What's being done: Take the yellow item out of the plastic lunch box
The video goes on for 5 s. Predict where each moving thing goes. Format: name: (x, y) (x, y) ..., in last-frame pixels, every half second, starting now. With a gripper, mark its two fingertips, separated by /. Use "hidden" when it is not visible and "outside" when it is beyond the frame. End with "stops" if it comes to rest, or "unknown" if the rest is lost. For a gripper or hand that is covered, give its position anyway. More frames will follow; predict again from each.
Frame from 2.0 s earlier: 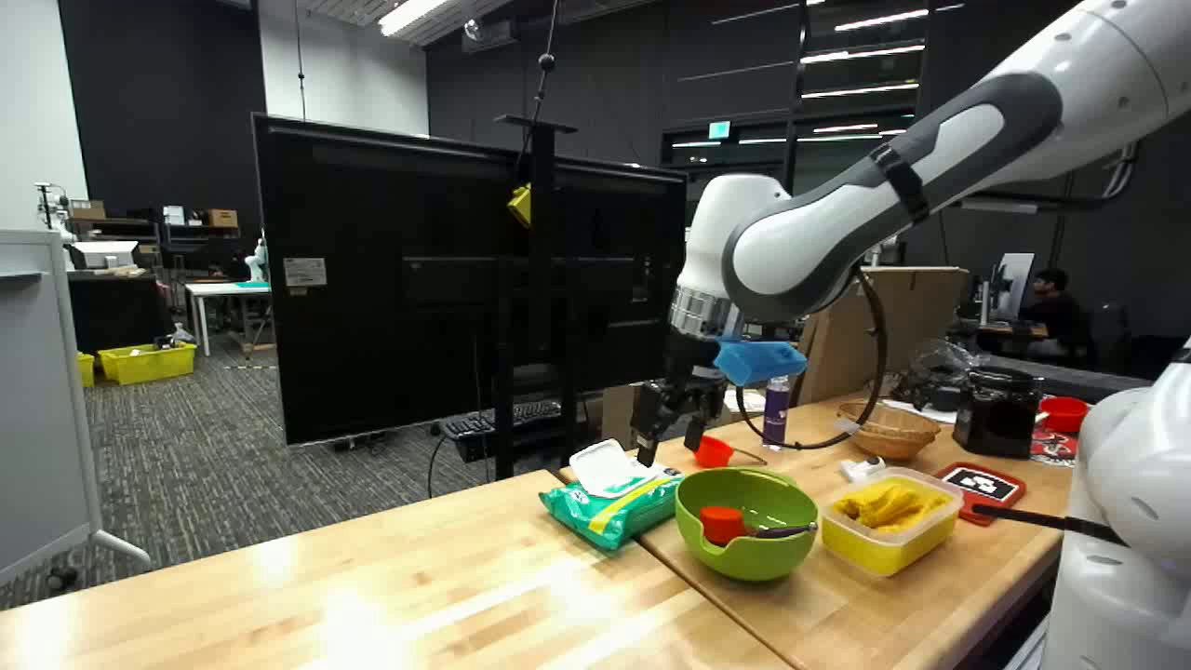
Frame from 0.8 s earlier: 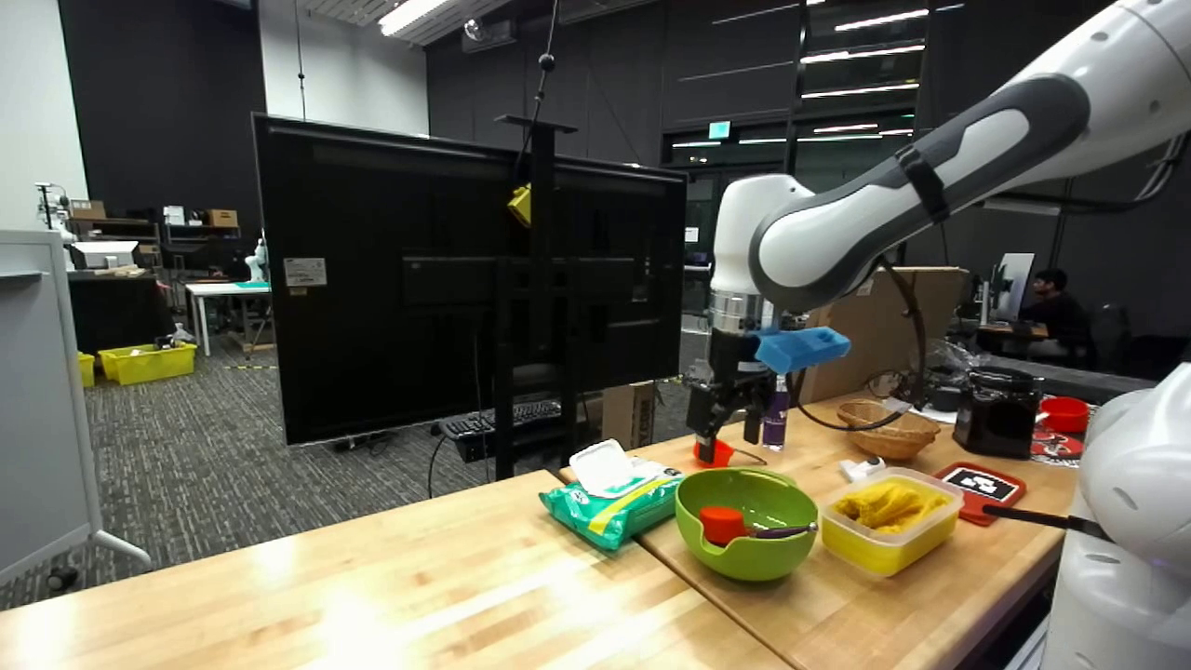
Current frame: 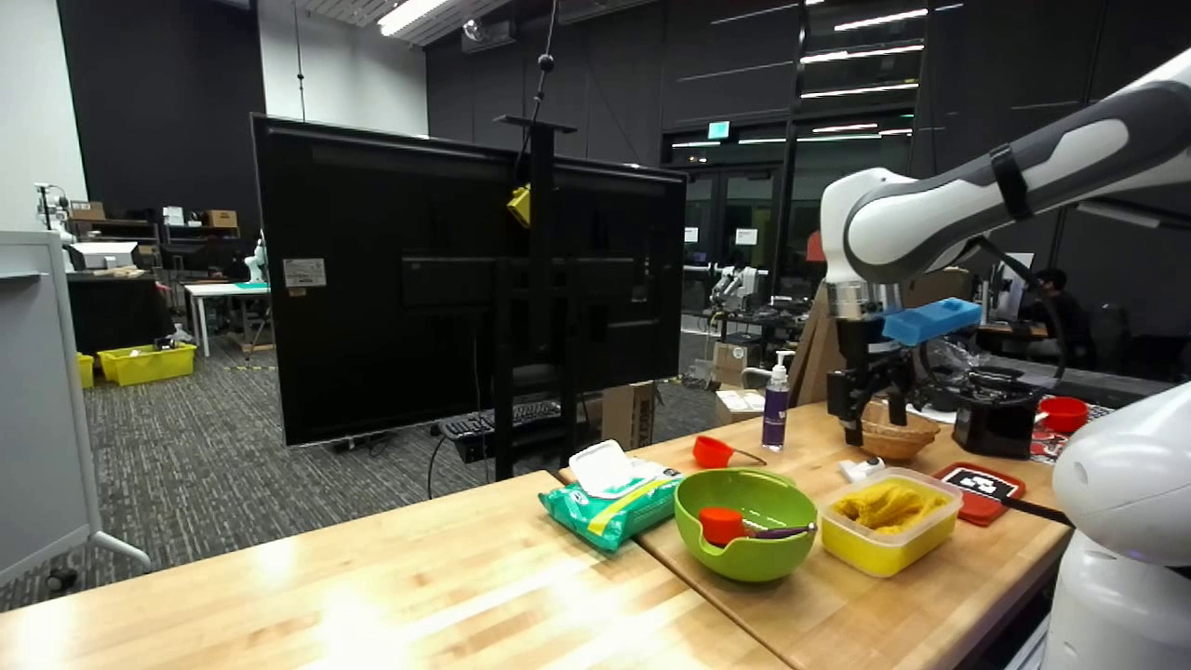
gripper: (895, 424)/(855, 443) (899, 421)/(861, 438) (899, 428)/(861, 444) (907, 446)/(867, 460) (907, 462)/(867, 471) (900, 481)/(862, 486) (908, 499)/(868, 502) (911, 521)/(872, 521) (904, 537)/(882, 537) (892, 534)/(888, 534) (893, 509)/(890, 510)

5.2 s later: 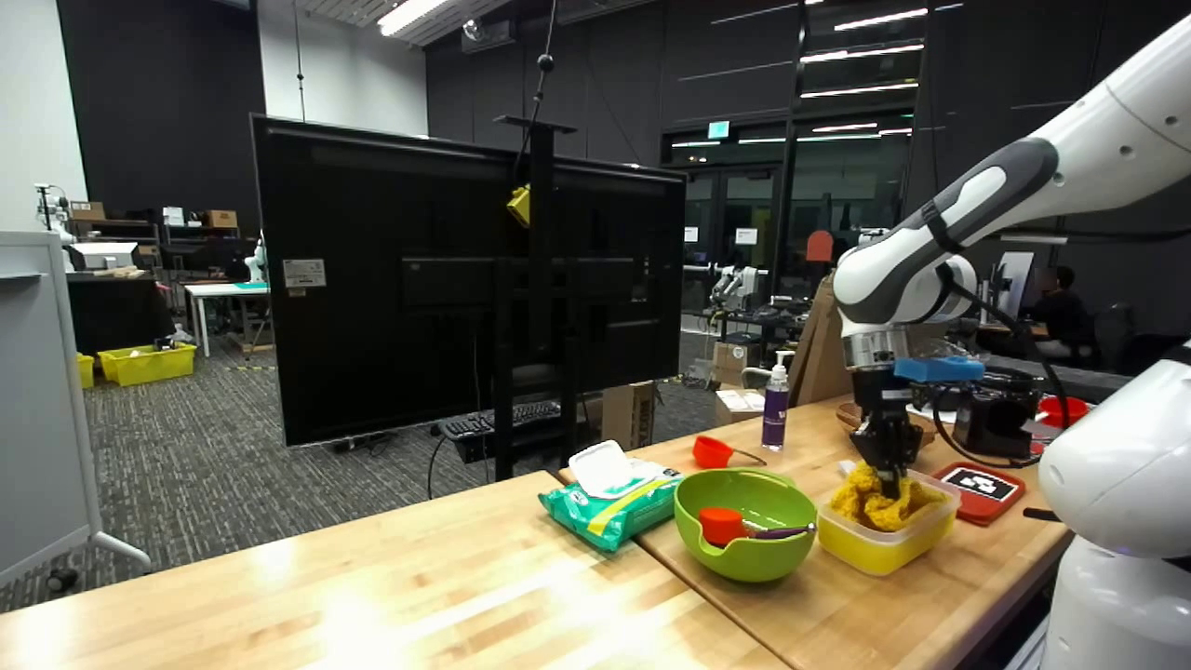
yellow cloth: (884, 499) (890, 474) (888, 431) (863, 385) (832, 383) (820, 406) (812, 431) (820, 454) (820, 469) (812, 473) (804, 473)
gripper: (897, 496)/(894, 497) (905, 464)/(902, 465) (906, 414)/(903, 415) (876, 366)/(873, 368) (845, 362)/(842, 364) (825, 388)/(823, 390) (825, 414)/(822, 415) (837, 443)/(834, 445) (849, 470)/(846, 472) (858, 470)/(842, 479) (870, 452)/(839, 468)

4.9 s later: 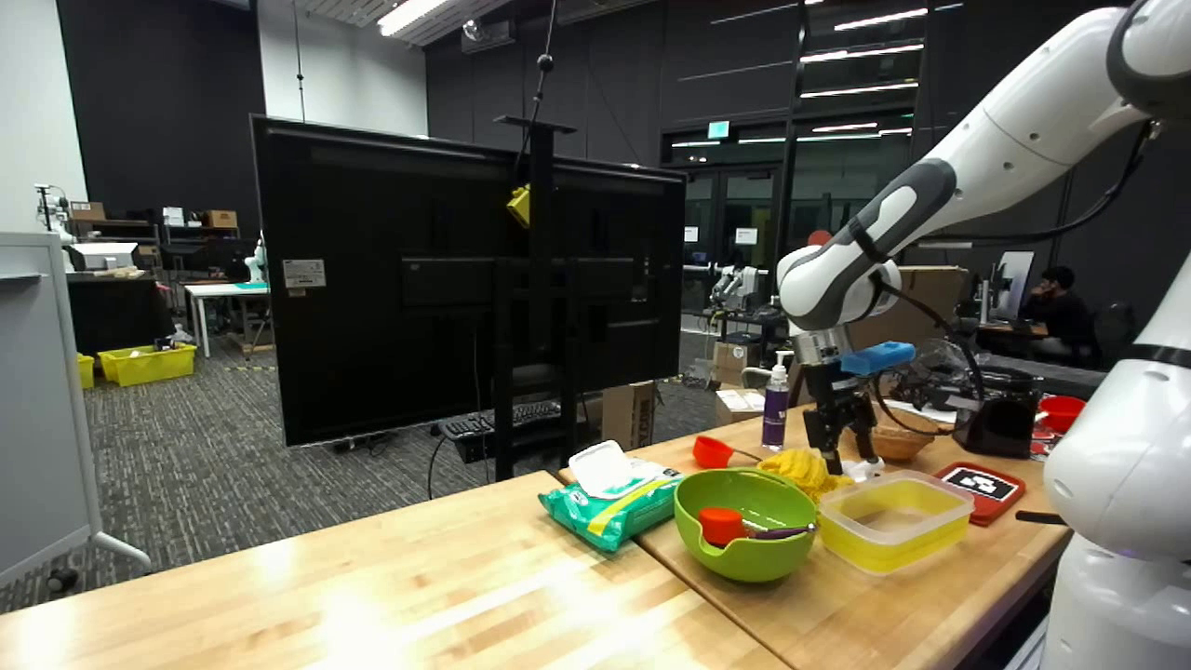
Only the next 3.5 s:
gripper: (866, 458)/(838, 472) (880, 438)/(846, 454) (895, 411)/(857, 425) (903, 402)/(862, 411) (891, 392)/(850, 402) (838, 371)/(795, 381) (768, 354)/(719, 362) (699, 338)/(649, 341)

